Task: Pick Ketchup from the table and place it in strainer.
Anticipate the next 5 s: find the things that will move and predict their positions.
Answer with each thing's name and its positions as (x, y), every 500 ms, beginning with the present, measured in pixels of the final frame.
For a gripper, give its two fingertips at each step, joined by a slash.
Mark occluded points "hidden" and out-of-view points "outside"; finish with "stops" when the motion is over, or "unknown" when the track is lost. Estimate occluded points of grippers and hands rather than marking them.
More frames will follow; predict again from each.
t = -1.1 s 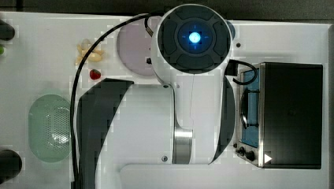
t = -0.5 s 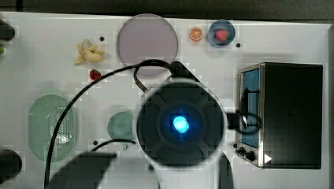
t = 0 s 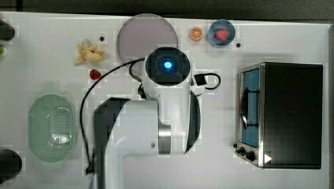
red ketchup bottle: hidden hidden hidden hidden hidden hidden (123, 123) (78, 131) (66, 131) (59, 129) (56, 126)
gripper: (176, 112)/(151, 98) (174, 106)/(149, 105) (171, 96)/(147, 98) (169, 113)/(149, 115) (168, 107)/(153, 109) (163, 107)/(145, 111) (134, 96)/(112, 98) (83, 124)/(62, 125) (56, 133)/(35, 131) (62, 135)/(36, 130) (78, 133)/(53, 126)

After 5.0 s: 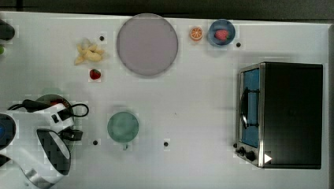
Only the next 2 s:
gripper: (76, 133)/(50, 127) (128, 113)/(103, 95) (198, 125)/(179, 96) (194, 133)/(172, 100) (179, 132)/(156, 100)

